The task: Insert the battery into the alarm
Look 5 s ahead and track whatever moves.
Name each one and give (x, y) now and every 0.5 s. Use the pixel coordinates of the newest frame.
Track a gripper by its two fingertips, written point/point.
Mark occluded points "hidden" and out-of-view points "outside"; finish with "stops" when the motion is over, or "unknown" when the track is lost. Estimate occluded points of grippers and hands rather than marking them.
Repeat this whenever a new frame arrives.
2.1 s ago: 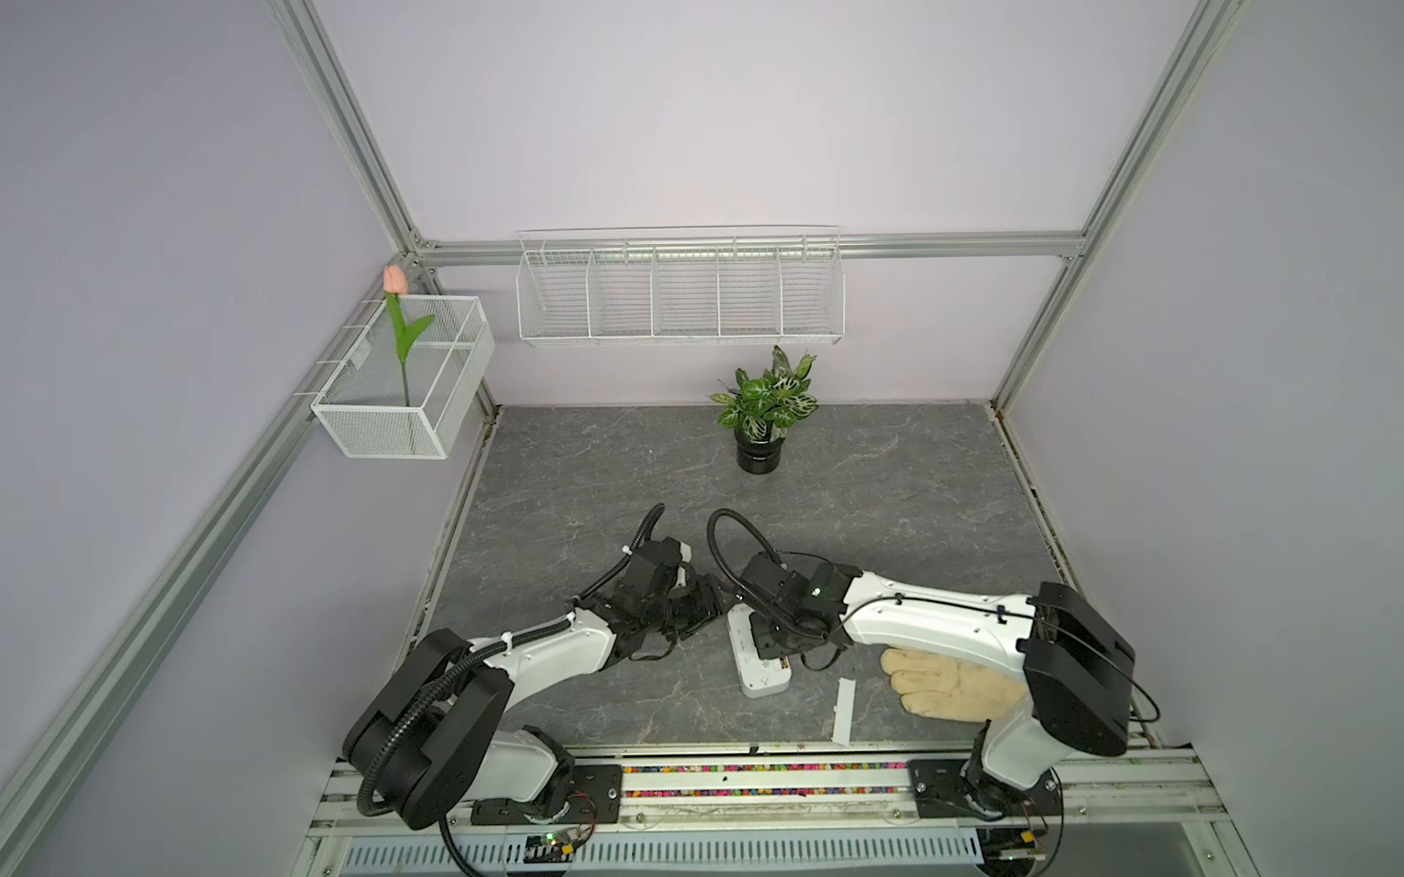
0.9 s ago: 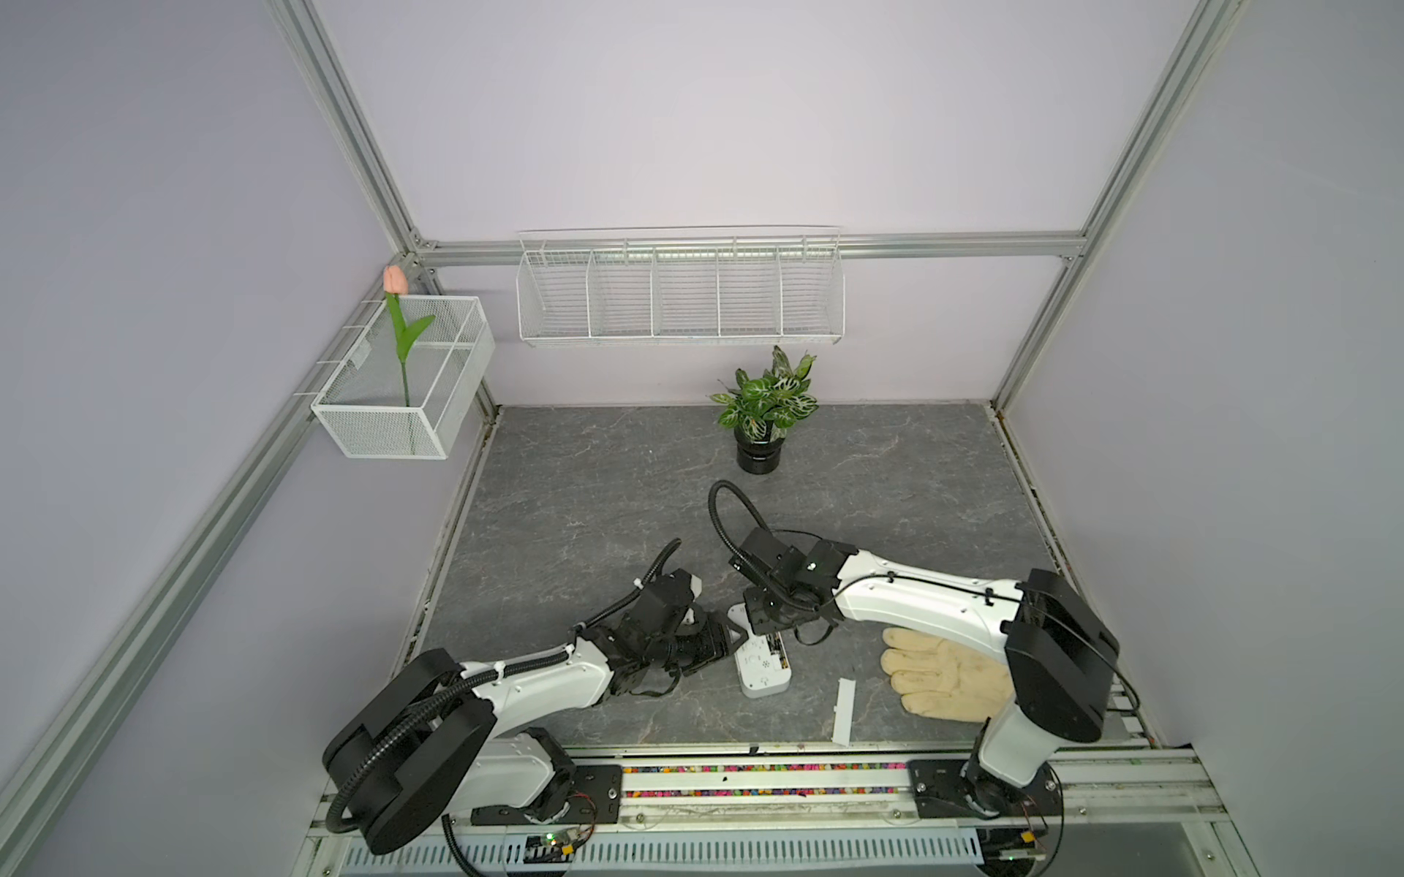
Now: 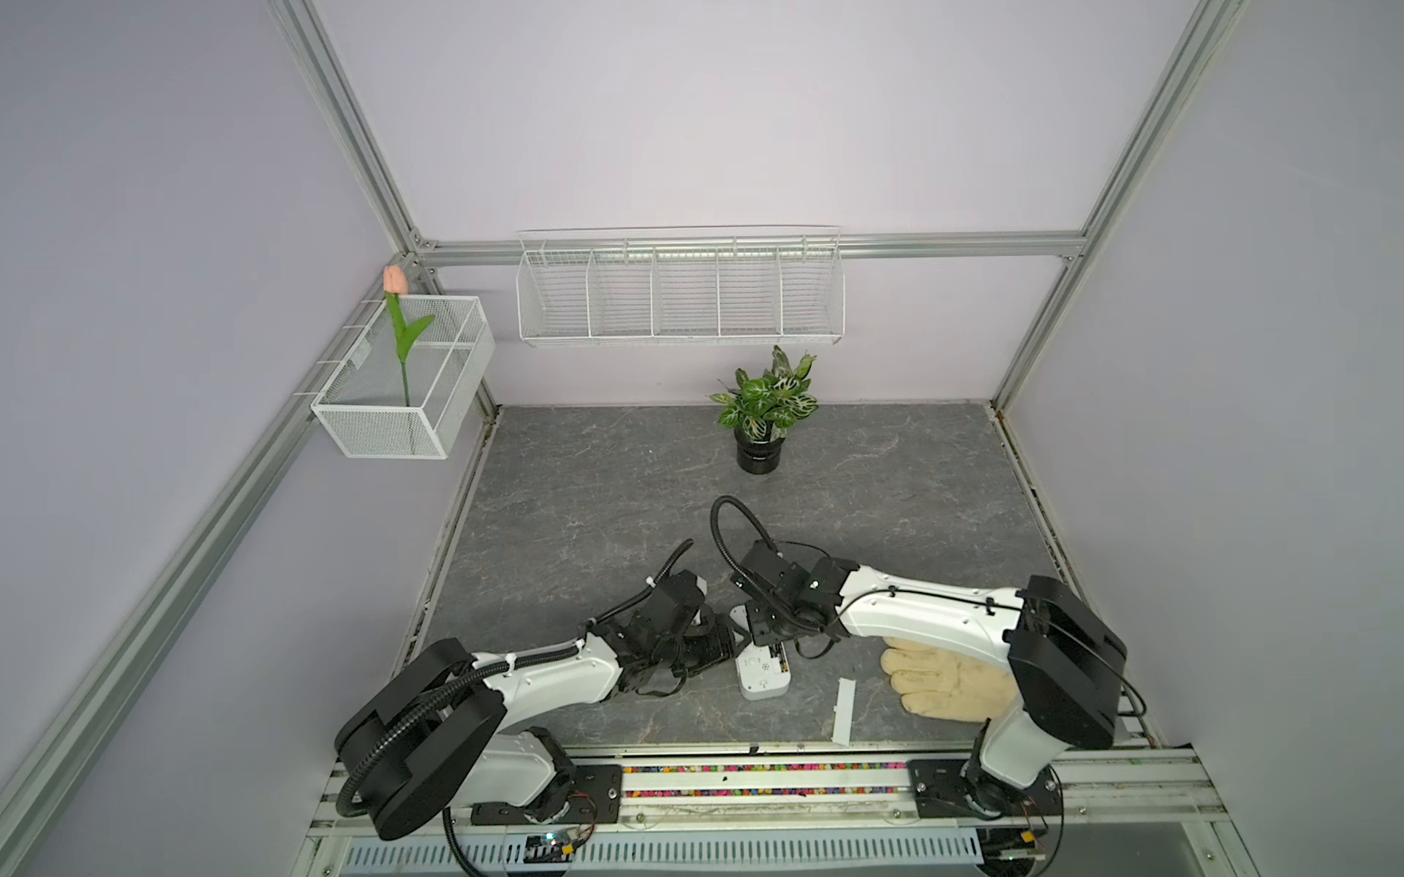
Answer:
robot's right gripper: (761, 619)/(765, 618) (763, 626)/(767, 625) (763, 628)/(767, 627) (758, 627)/(759, 627) (757, 624)/(760, 623) (756, 611)/(762, 610) (759, 634)/(763, 633) (758, 636)/(760, 636) (757, 637)/(759, 637) (746, 618)/(750, 617) (797, 618)/(811, 616)

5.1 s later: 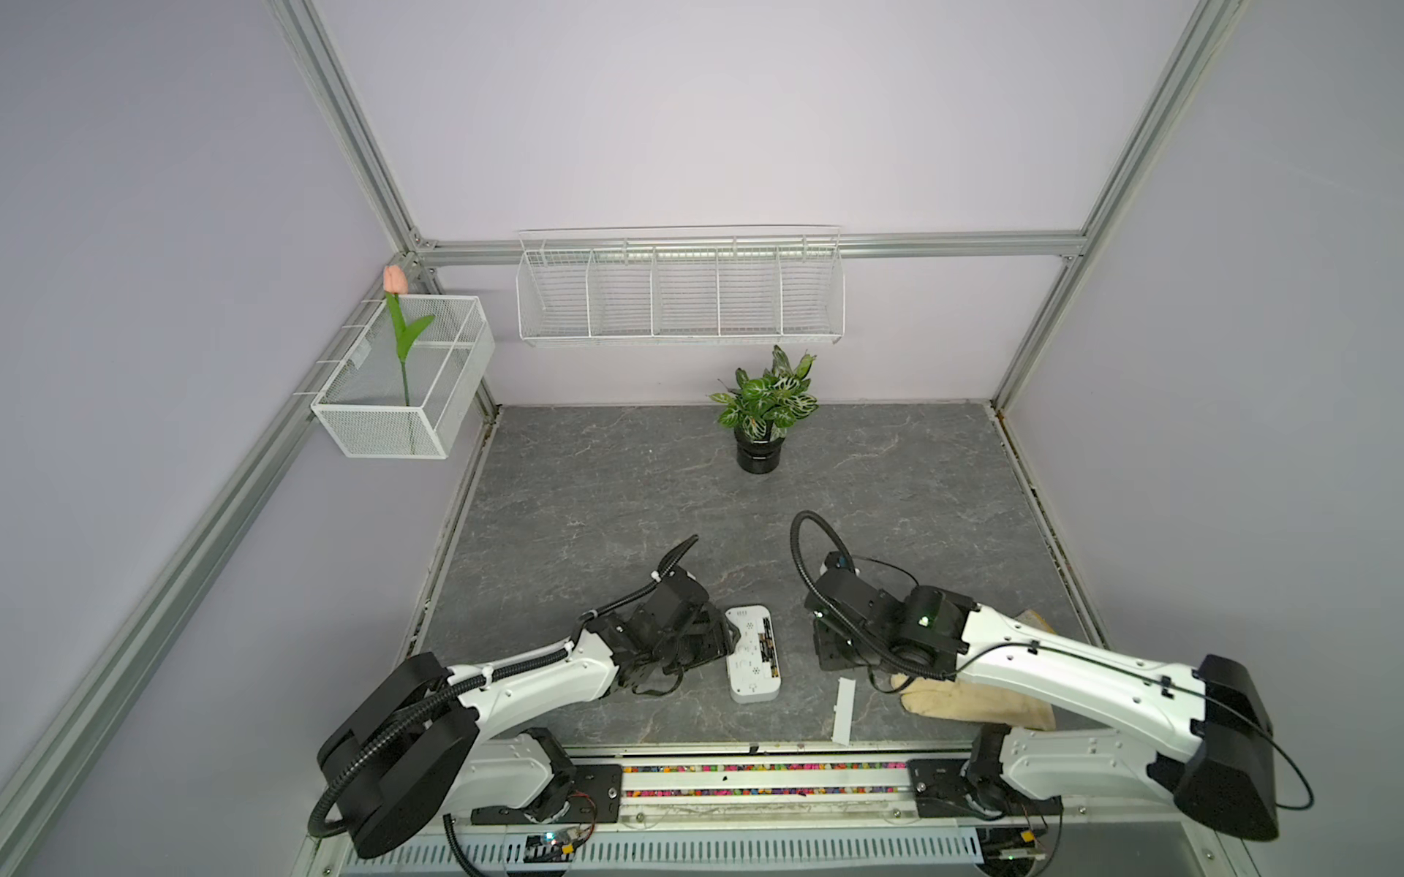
robot's left gripper: (707, 648)/(738, 635) (708, 648)/(749, 638) (722, 650)/(764, 645) (721, 649)/(763, 644) (719, 646)/(761, 641) (708, 629)/(746, 620) (715, 639)/(750, 630) (723, 641)/(755, 632) (721, 639)/(752, 630) (720, 637)/(751, 628) (707, 594)/(743, 587)
robot's right gripper: (815, 637)/(836, 634) (836, 695)/(871, 696) (828, 701)/(861, 702) (812, 683)/(844, 683) (778, 629)/(806, 633) (760, 626)/(780, 629) (760, 630)/(775, 632) (759, 634)/(769, 635) (756, 631)/(764, 631) (763, 628)/(781, 628) (816, 633)/(843, 634)

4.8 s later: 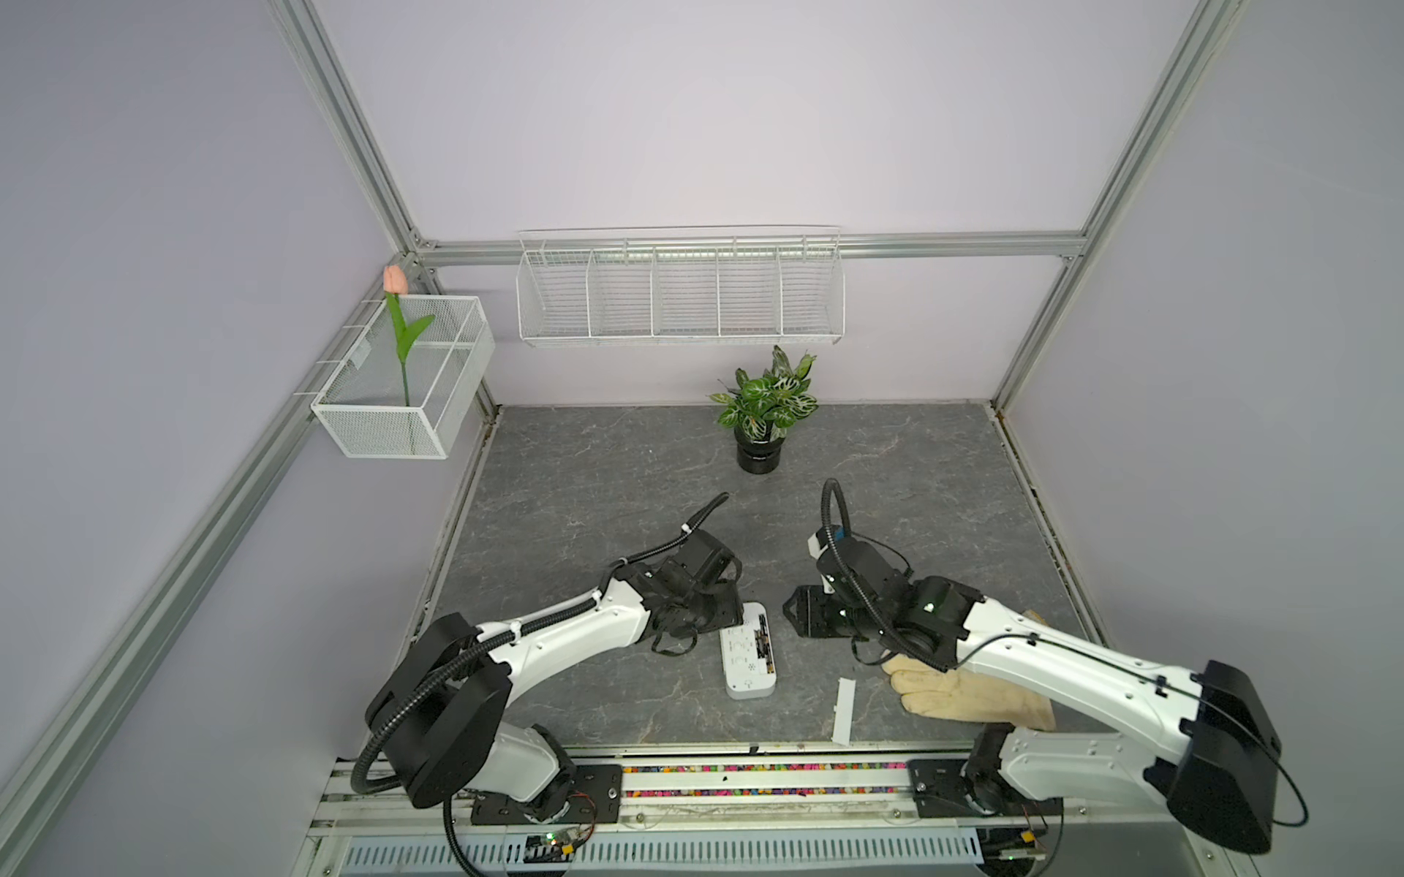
robot's left gripper: (708, 619)/(743, 610) (745, 616)/(782, 618) (750, 658)/(784, 655) (743, 653)/(775, 645) (735, 656)/(764, 646) (745, 661)/(771, 652) (754, 664)/(776, 656) (784, 701)/(809, 697) (809, 715)/(835, 716) (807, 726)/(830, 731) (819, 725)/(835, 728)
robot's right gripper: (784, 606)/(808, 605) (855, 673)/(882, 678) (850, 701)/(876, 704) (828, 692)/(856, 694) (828, 688)/(853, 691) (827, 687)/(849, 690) (831, 687)/(846, 690) (833, 687)/(846, 690) (834, 685)/(847, 689) (826, 677)/(839, 682) (823, 674)/(835, 680)

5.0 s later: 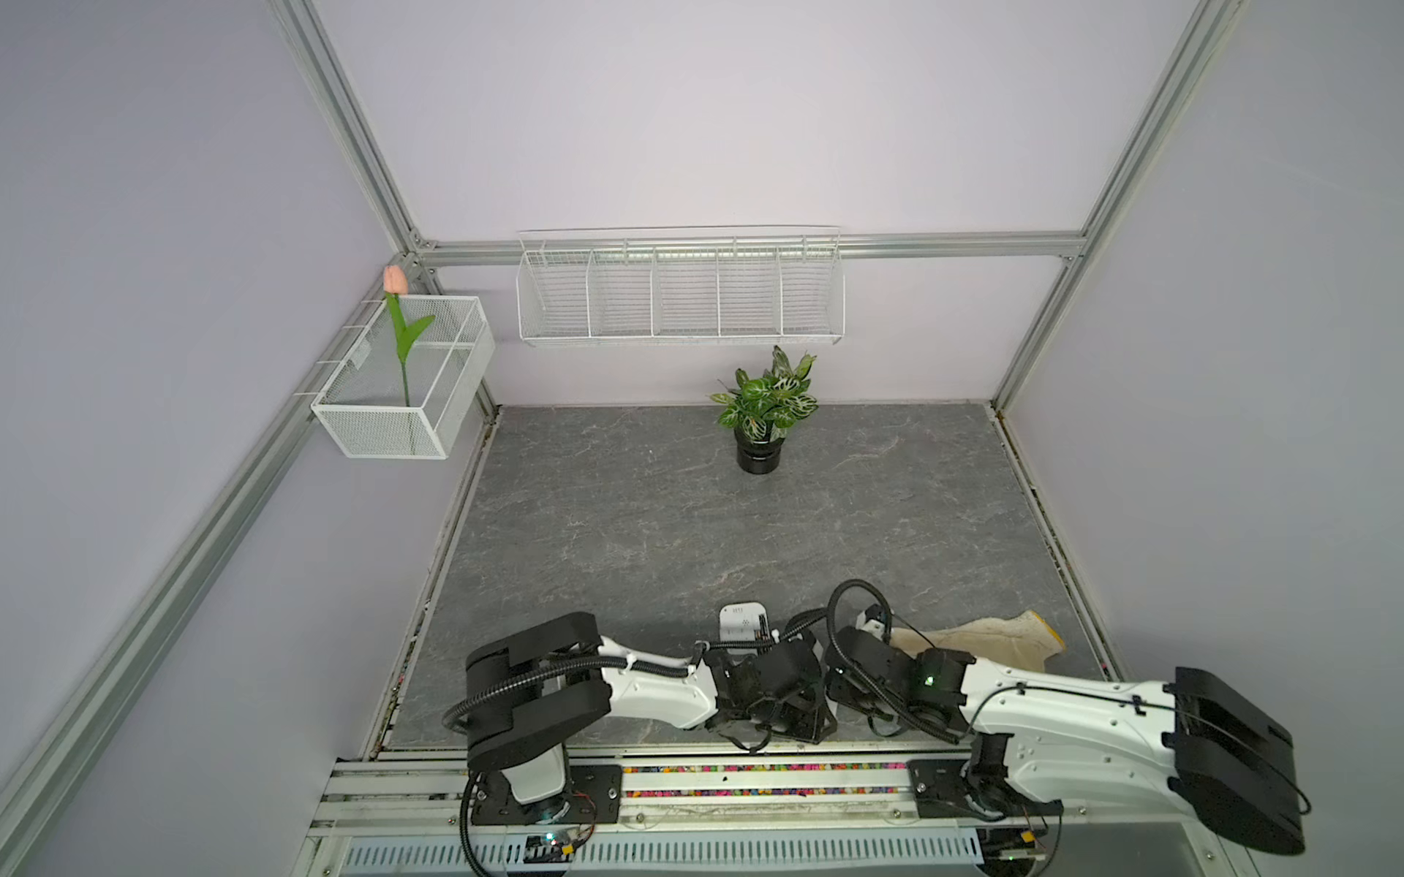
white battery cover: (831, 704) (831, 704) (831, 702) (816, 633) (796, 562) (774, 487) (803, 478) (816, 482) (818, 481) (820, 489) (829, 535)
robot's left gripper: (819, 725)/(835, 728) (824, 722)/(833, 723) (828, 720)/(833, 720) (826, 707)/(830, 707) (780, 576)/(782, 576) (777, 517)/(779, 517) (805, 511)/(806, 510) (818, 515)/(818, 514) (820, 514)/(821, 514) (817, 518)/(823, 516) (754, 541)/(783, 534)
robot's right gripper: (823, 674)/(835, 680) (822, 674)/(834, 679) (821, 672)/(838, 680) (853, 634)/(890, 644) (901, 561)/(945, 573) (854, 507)/(862, 515) (842, 497)/(838, 502) (839, 475)/(832, 479) (833, 479)/(831, 480) (833, 483)/(833, 484) (844, 525)/(844, 525)

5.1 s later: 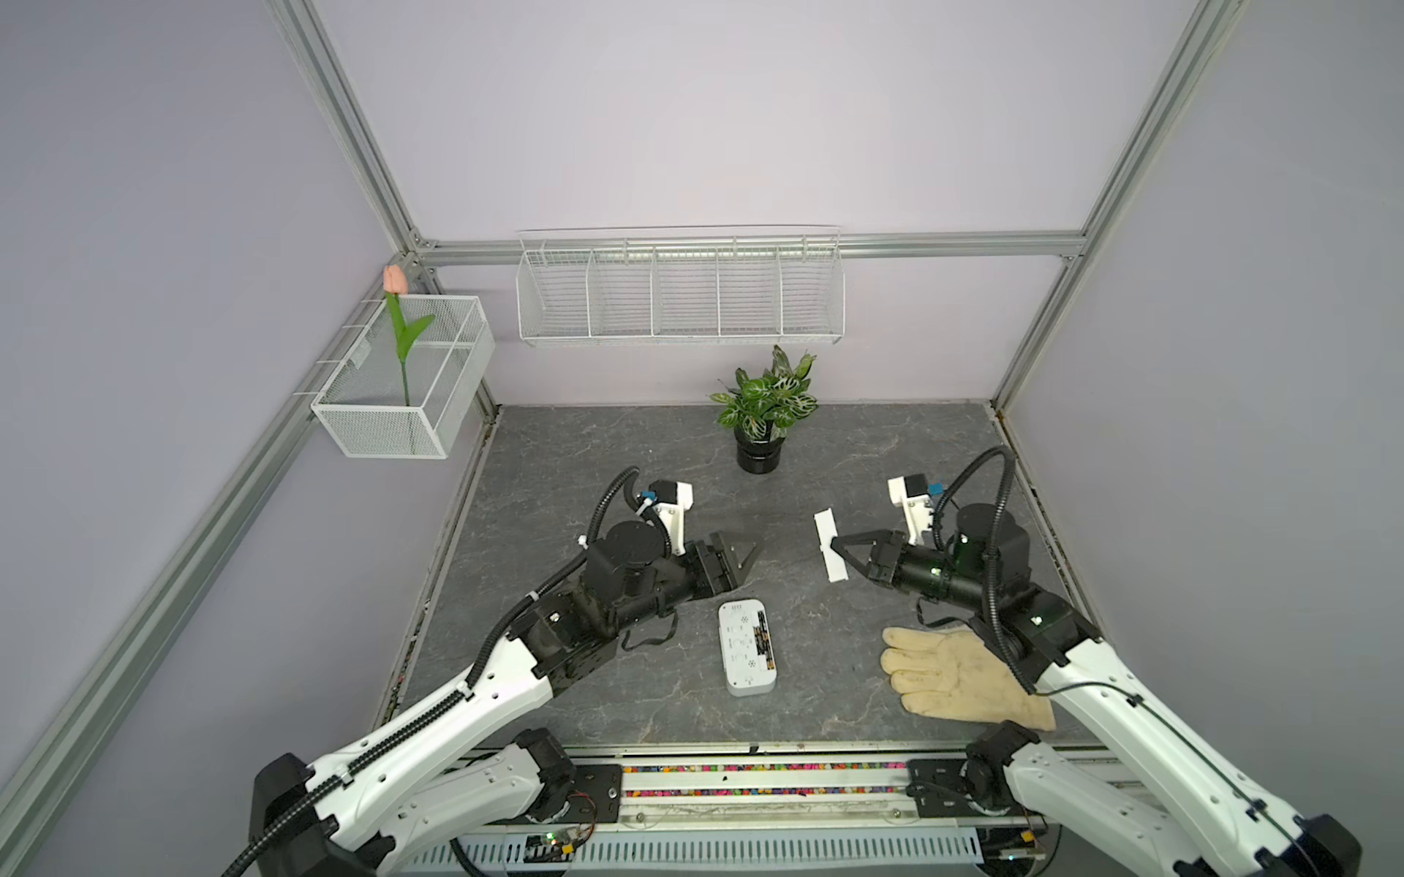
white battery cover: (831, 546) (806, 576) (781, 605) (761, 630) stops
robot's left gripper: (731, 550)/(763, 541) (683, 622)/(716, 606) (704, 632)/(729, 619) (714, 636)/(737, 623) (714, 636)/(737, 624) (715, 637)/(737, 626) (716, 641)/(738, 630) stops
robot's right gripper: (839, 542)/(839, 542) (796, 618)/(797, 618) (765, 620)/(766, 621) (760, 623)/(761, 624) stops

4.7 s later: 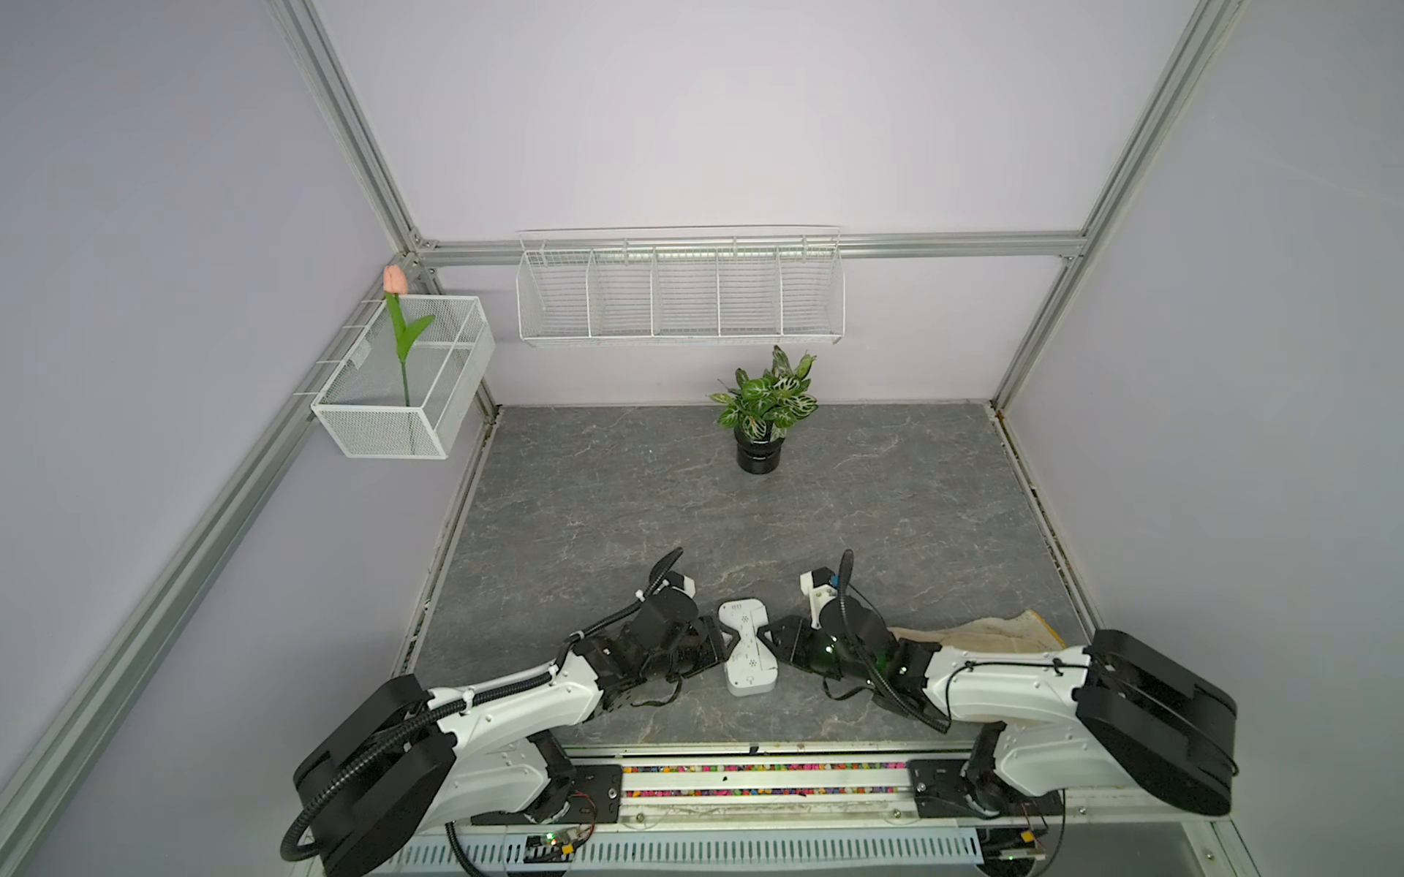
robot's right gripper: (755, 628)/(764, 632) (758, 629)/(769, 633) (759, 633)/(771, 636) (762, 634)/(775, 638) (767, 635)/(782, 639) (775, 634)/(791, 638) (776, 613)/(794, 617) (774, 618)/(792, 620) (771, 622)/(785, 623) stops

